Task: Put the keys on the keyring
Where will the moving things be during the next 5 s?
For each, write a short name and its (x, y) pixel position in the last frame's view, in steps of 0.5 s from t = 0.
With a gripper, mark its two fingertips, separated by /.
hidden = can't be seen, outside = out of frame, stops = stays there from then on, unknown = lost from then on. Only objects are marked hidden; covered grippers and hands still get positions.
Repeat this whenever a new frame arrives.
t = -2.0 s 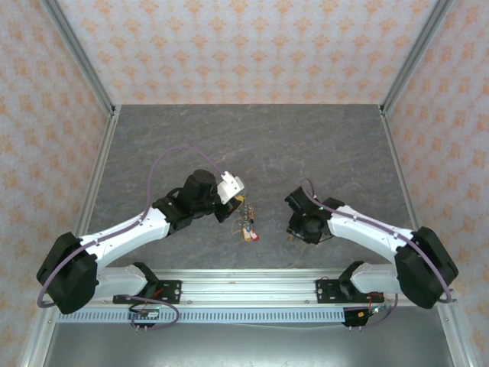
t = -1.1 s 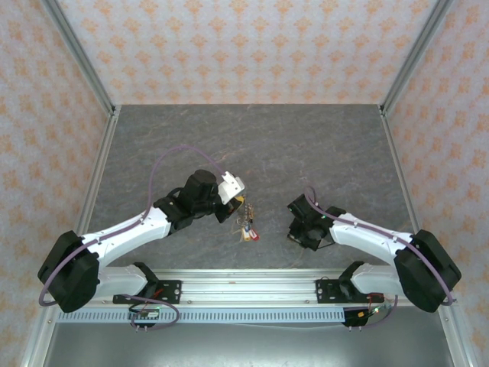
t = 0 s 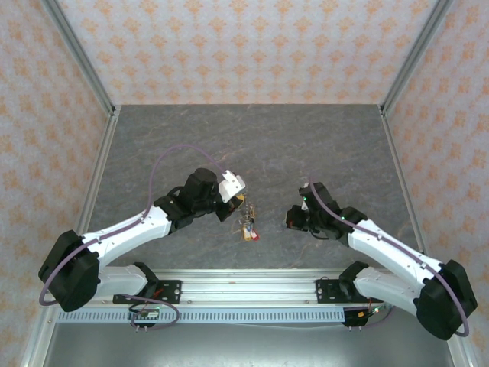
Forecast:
large metal keyring with tagged keys: (248, 215) (251, 219) (255, 218) stops
key with blue tag: (286, 225) (273, 204) (264, 211) (261, 207) (260, 206) (260, 206) (260, 205) (263, 204) (265, 205) stops
robot's left gripper: (243, 197)/(243, 197) (248, 206)/(248, 206) (253, 210)/(253, 210) stops
robot's right gripper: (288, 218)/(288, 218) (278, 203)/(278, 203) (265, 211)/(265, 211) (261, 205)/(261, 205) (260, 209)/(260, 209) (257, 204)/(257, 204) (261, 203)/(261, 203) (265, 203)/(267, 200) (269, 203)/(274, 196) (259, 205)/(264, 197) (268, 207)/(273, 201)

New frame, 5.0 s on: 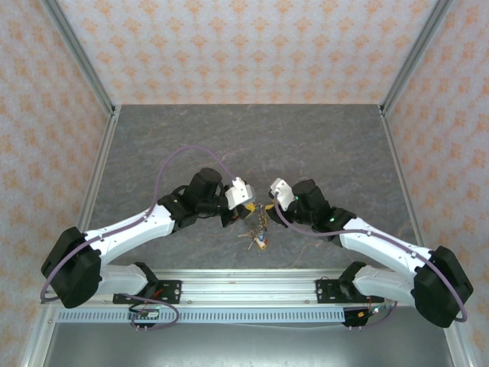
robot's left gripper: (254, 208)/(254, 208) (254, 208)/(254, 208) (254, 207)/(254, 207) (256, 206)/(256, 206) (257, 205)/(259, 211) (262, 207)/(265, 215) (263, 208)/(264, 210) (263, 207)/(265, 211) (265, 208)/(267, 211) (267, 207)/(269, 212) (268, 205)/(270, 211)
robot's right gripper: (268, 207)/(273, 201) (263, 206)/(271, 197) (261, 205)/(264, 203) (267, 205)/(267, 205) (269, 206)/(269, 206) (270, 205)/(270, 205) stops

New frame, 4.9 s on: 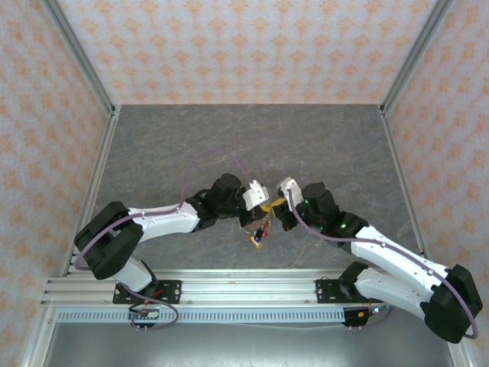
robot's left gripper: (269, 206)/(270, 210) (269, 207)/(270, 210) (270, 208)/(270, 208) (269, 207)/(269, 207) (266, 208)/(266, 208) (263, 209)/(263, 209) (262, 212)/(262, 212) (261, 213)/(261, 213) (263, 213)/(263, 214) stops
robot's right gripper: (273, 205)/(273, 205) (273, 206)/(273, 206) (276, 203)/(276, 203) (280, 204)/(280, 204) (283, 212)/(287, 208) (271, 208)/(274, 204) (265, 213)/(267, 208) (265, 212)/(265, 212) (266, 212)/(266, 212) (269, 215)/(270, 211) (276, 212)/(279, 207)

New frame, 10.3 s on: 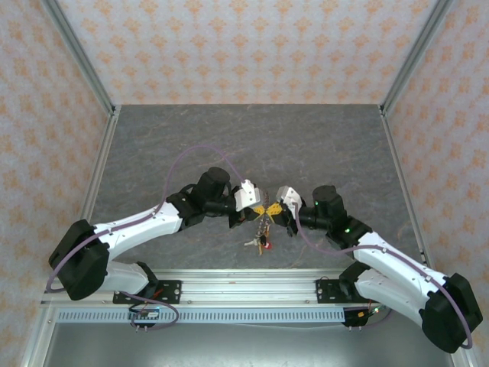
robot's right gripper: (268, 211)/(268, 211) (267, 208)/(267, 208) (268, 208)/(268, 208) (270, 210)/(270, 210) (269, 207)/(269, 207) (274, 207)/(276, 203) (269, 211)/(270, 206) stops

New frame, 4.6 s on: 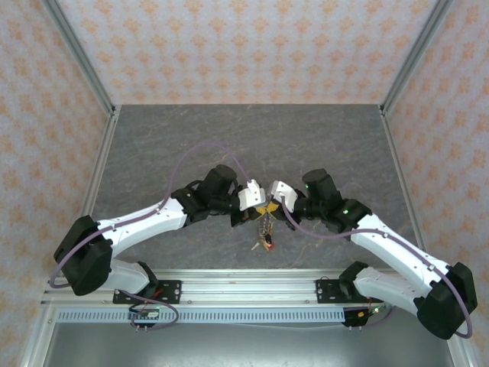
large metal keyring with tagged keys: (266, 219) (266, 219) (262, 217) (259, 215) stops
robot's left gripper: (264, 211)/(264, 211) (265, 212)/(265, 212) (262, 200)/(264, 207) (227, 171)/(239, 179) (205, 165)/(233, 170) (199, 163)/(228, 164) (192, 163)/(222, 163) (191, 162)/(221, 162) (188, 163)/(218, 162) (213, 186)/(239, 186) (231, 203)/(241, 203)
robot's right gripper: (269, 209)/(269, 209) (267, 210)/(268, 207) (273, 209)/(273, 209) (280, 220)/(280, 220) (278, 222)/(278, 222) (279, 219)/(279, 219) (279, 219)/(280, 219) (279, 219)/(281, 219) (284, 209)/(296, 209) (280, 202)/(291, 206) (278, 208)/(286, 212)

